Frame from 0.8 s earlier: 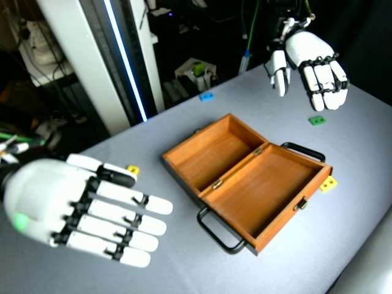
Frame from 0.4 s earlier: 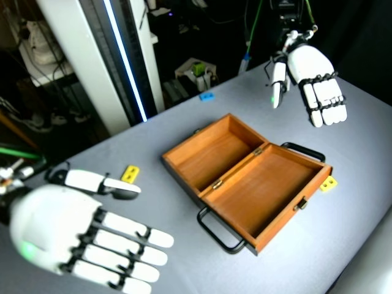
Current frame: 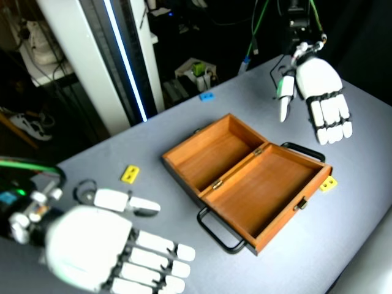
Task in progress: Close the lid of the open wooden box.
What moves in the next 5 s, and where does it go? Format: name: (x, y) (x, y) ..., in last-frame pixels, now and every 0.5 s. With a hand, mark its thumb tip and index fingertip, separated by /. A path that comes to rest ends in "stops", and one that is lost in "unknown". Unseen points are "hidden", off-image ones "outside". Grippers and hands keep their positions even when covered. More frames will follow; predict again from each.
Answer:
wooden box with hinged lid: (244, 180) (244, 180) (244, 180) (241, 175) (236, 162) (230, 156) (227, 157) (227, 157) (227, 157) (227, 157) (227, 153)
left robot hand: (159, 209)/(194, 254) (181, 217)/(216, 262) (189, 211)/(225, 257) (190, 205)/(227, 250) (192, 187)/(232, 230) (190, 171)/(233, 209) (185, 171)/(228, 209) (166, 197)/(200, 238) (164, 190)/(197, 227) (168, 181)/(199, 216) (174, 171)/(208, 210)
right robot hand: (282, 121)/(323, 143) (279, 132)/(322, 157) (282, 143)/(320, 165) (280, 137)/(322, 159) (281, 124)/(322, 146) (278, 113)/(316, 134) (274, 110)/(311, 131) (273, 116)/(304, 138) (264, 120)/(292, 143) (260, 121)/(286, 144) (260, 119)/(286, 140)

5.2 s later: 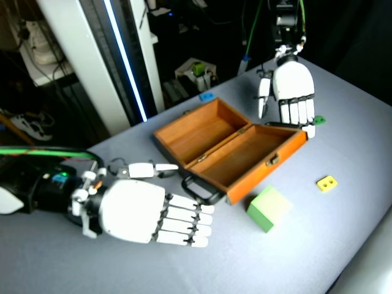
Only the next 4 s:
wooden box with hinged lid: (227, 151) (216, 129) (215, 124) (214, 119) (213, 114) (211, 117) (210, 120) stops
left robot hand: (177, 168)/(213, 209) (178, 141)/(222, 172) (171, 126)/(218, 151) (164, 111)/(214, 130) (157, 96)/(209, 109) (154, 93)/(206, 101) (150, 90)/(202, 94) (150, 89)/(202, 89) (159, 97)/(213, 97)
right robot hand: (260, 118)/(288, 137) (258, 105)/(288, 127) (257, 97)/(288, 122) (257, 89)/(287, 118) (256, 81)/(286, 113) (255, 86)/(284, 114) (254, 91)/(282, 115) (254, 96)/(281, 116) (256, 97)/(285, 115)

